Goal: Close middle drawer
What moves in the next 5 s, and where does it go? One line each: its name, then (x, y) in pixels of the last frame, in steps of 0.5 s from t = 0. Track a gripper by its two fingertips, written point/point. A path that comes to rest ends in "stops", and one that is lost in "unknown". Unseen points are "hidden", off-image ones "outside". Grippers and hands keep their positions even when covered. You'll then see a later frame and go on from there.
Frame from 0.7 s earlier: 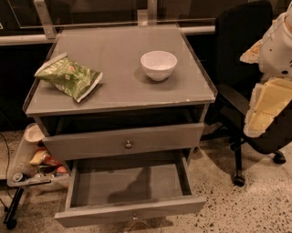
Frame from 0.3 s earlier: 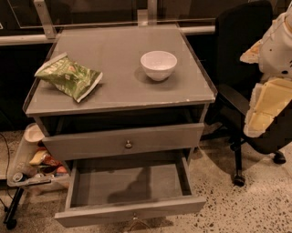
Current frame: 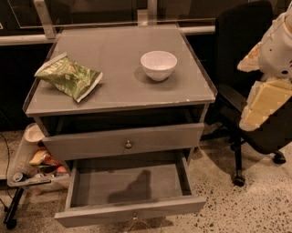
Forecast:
robot gripper with yellow fingers: (239, 68)/(244, 127) (237, 87)/(239, 108) (236, 99)/(237, 107) (235, 108)/(237, 114) (228, 138)/(229, 143) (217, 168)/(219, 173) (208, 189)/(210, 194) (200, 205)/(202, 211) (192, 222)/(194, 228) (185, 227)/(188, 231) (183, 228)/(186, 231)

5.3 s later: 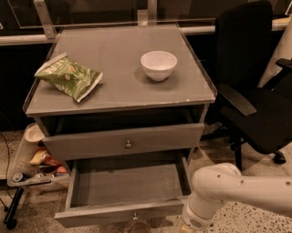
gray wooden drawer with metal knob: (130, 187) (130, 187) (130, 187) (129, 183) (129, 175) (128, 171) (128, 168) (128, 163) (128, 157) (128, 157) (128, 155)
robot gripper with yellow fingers: (180, 228)/(183, 231) (173, 226)/(176, 230) (171, 220)/(174, 224) (170, 210)/(173, 214) (169, 195)/(172, 199) (170, 189)/(174, 193) (172, 183)/(175, 187) (174, 177)/(177, 182) (176, 172)/(179, 176) (175, 169)/(179, 173) (175, 165)/(179, 169)

